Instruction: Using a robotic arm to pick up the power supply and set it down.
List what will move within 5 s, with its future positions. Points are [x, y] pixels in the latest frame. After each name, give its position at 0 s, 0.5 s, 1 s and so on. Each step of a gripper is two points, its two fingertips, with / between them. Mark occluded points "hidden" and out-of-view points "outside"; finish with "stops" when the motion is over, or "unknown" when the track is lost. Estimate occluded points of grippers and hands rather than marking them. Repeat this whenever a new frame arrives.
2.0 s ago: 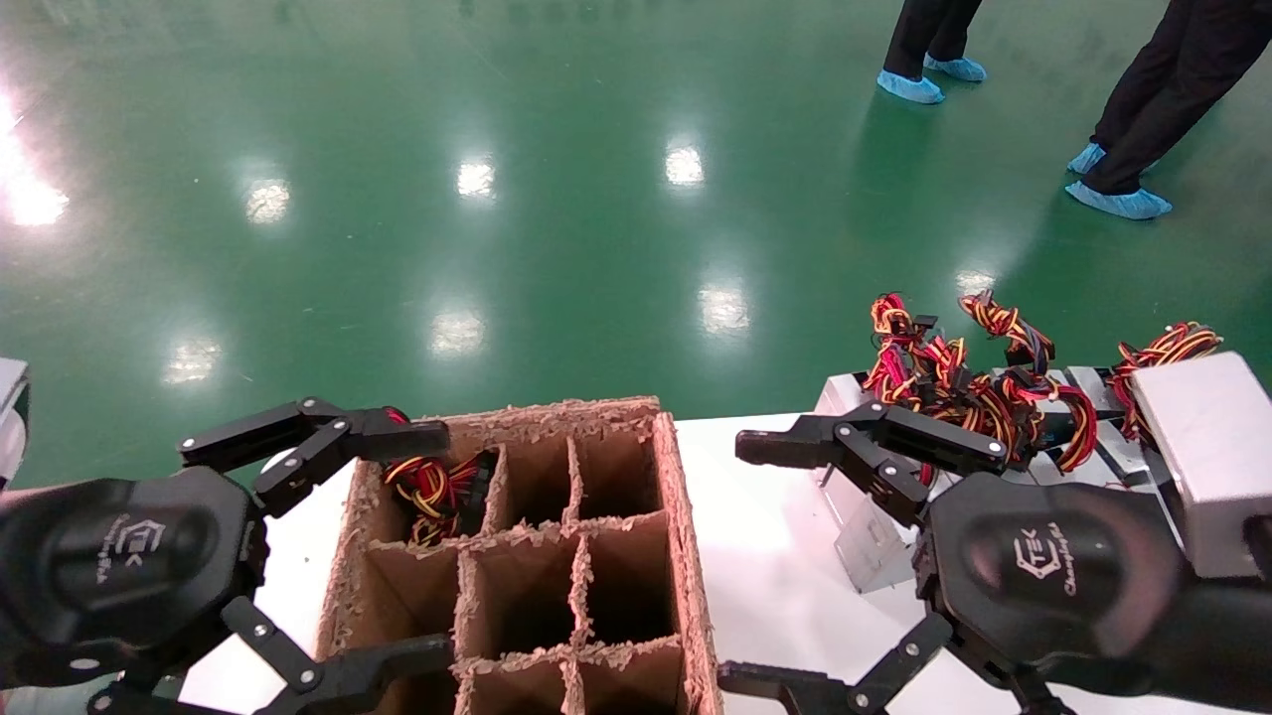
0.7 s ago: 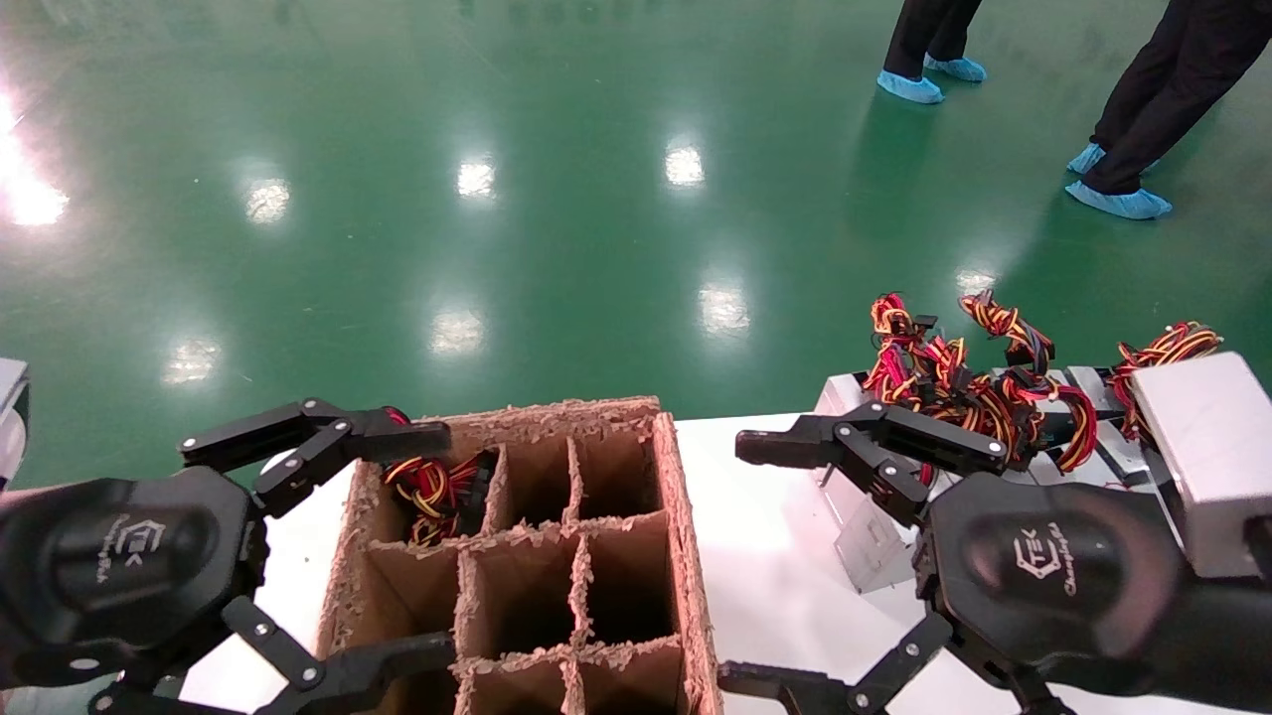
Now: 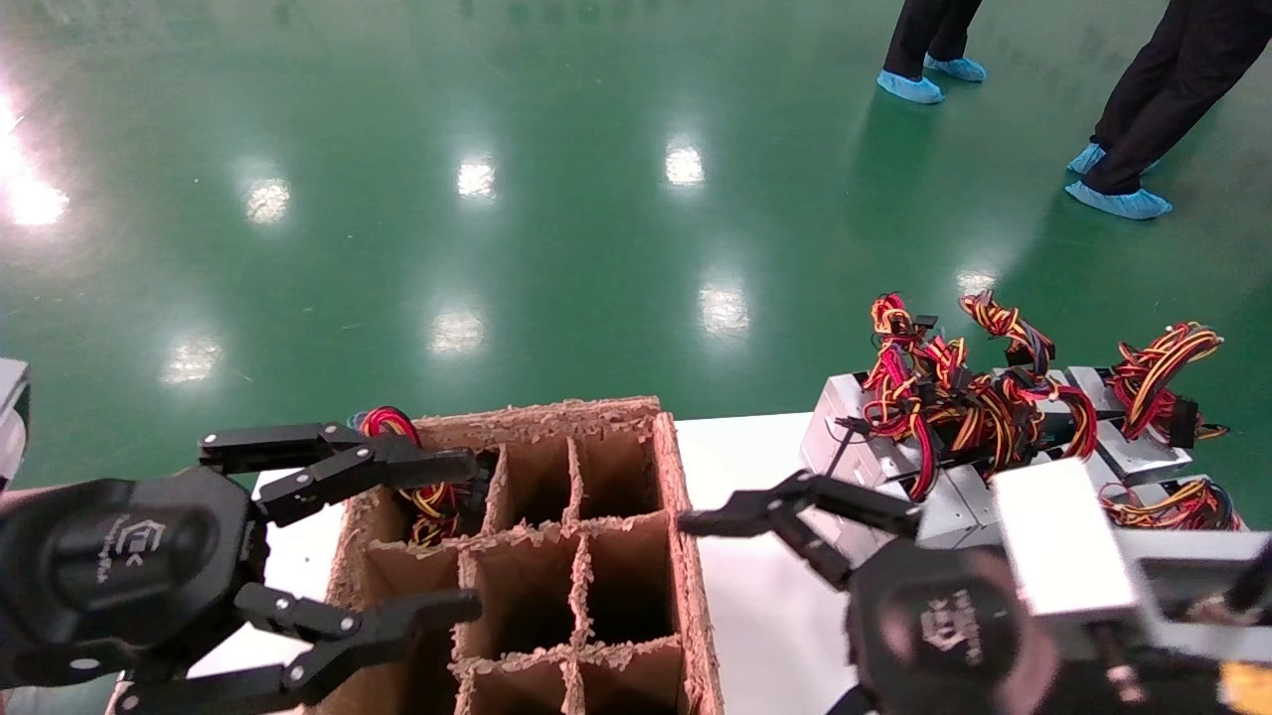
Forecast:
grey power supply with coloured cables: hidden hidden hidden hidden hidden hidden hidden hidden [427, 665] [533, 557] [692, 398]
robot's left gripper: [468, 618]/[465, 468] [484, 567]/[482, 505] [486, 542]/[486, 528] stops
robot's right gripper: outside/[694, 552] outside outside outside outside outside outside outside [384, 592]/[391, 569] [576, 317]/[578, 307] [775, 220]/[776, 215]

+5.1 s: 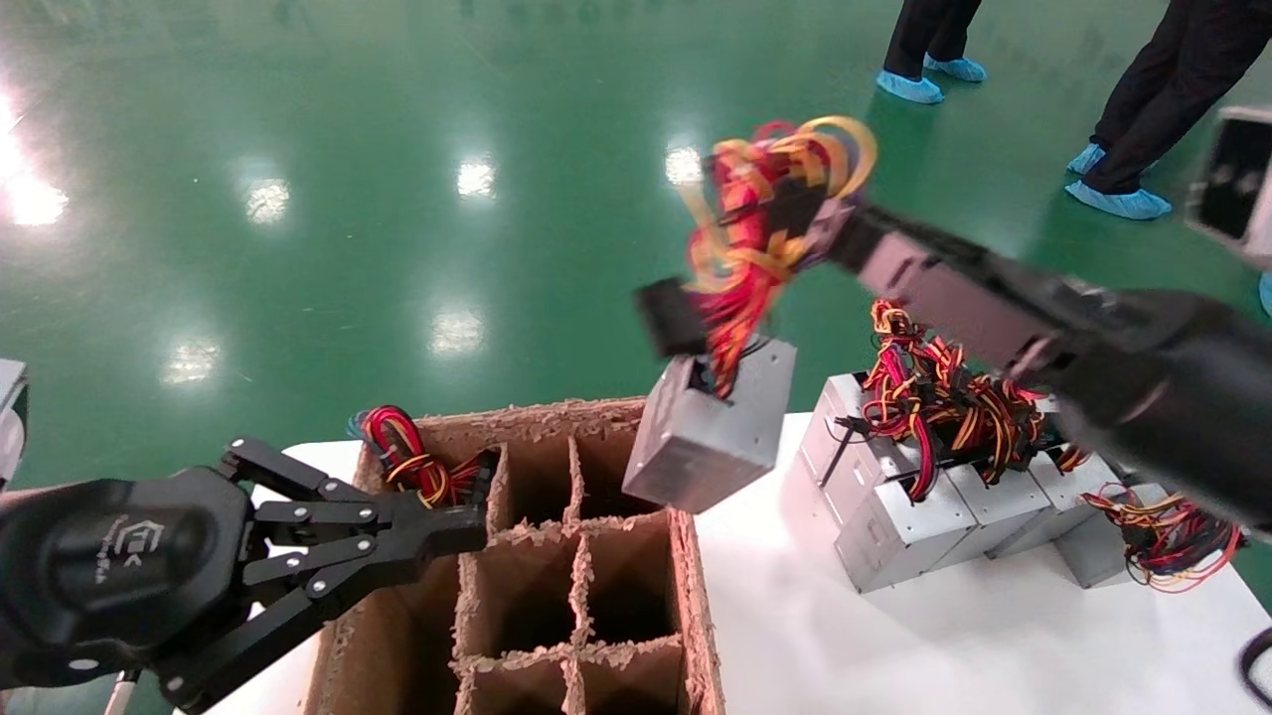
grey power supply with coloured cables: [723, 367] [938, 362] [1049, 388] [1110, 469] [1104, 501] [1141, 526] [1131, 548] [1094, 537] [1074, 531] [1057, 526] [1049, 524]
robot's right gripper: [814, 207]/[815, 203] [1026, 167]/[1028, 165] [1198, 221]/[1202, 220] [1245, 321]/[1250, 319] [1270, 363]/outside outside [1253, 437]/[1259, 437] [1201, 441]/[1208, 441] [1182, 426]/[1189, 427] [1154, 400]/[1161, 401] [1112, 397]/[1118, 398]

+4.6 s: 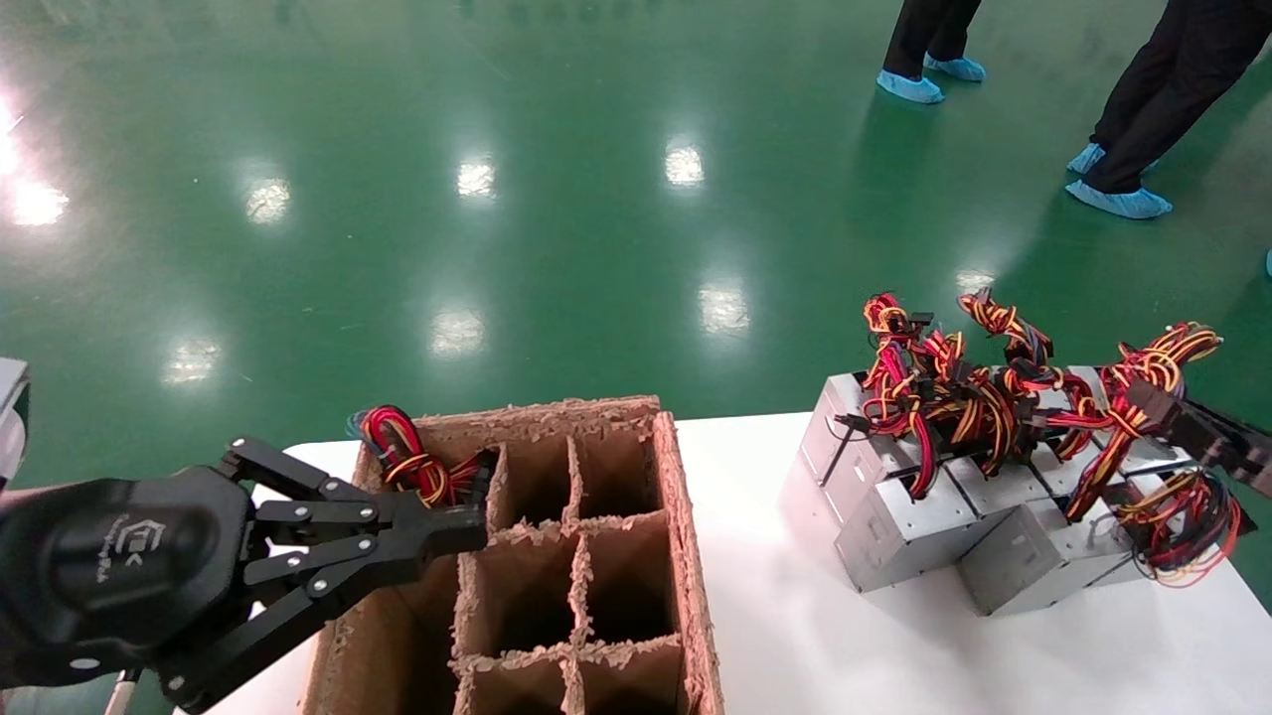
robot's left gripper: [486, 540]/[486, 530] [486, 540]/[486, 530] [486, 540]/[486, 530] [486, 540]/[486, 530] [486, 540]/[486, 530] [485, 553]/[484, 517] [475, 598]/[473, 481] [456, 639]/[455, 454] [447, 652]/[447, 446] stops
robot's right gripper: [1148, 395]/[1155, 396] [1105, 398]/[1111, 399] [1098, 386]/[1109, 387] [1098, 316]/[1129, 315] [1016, 301]/[1066, 284] [916, 343]/[965, 296] [830, 432]/[867, 342] [769, 595]/[785, 439] [756, 676]/[761, 489] [758, 659]/[765, 478] [759, 653]/[767, 474]

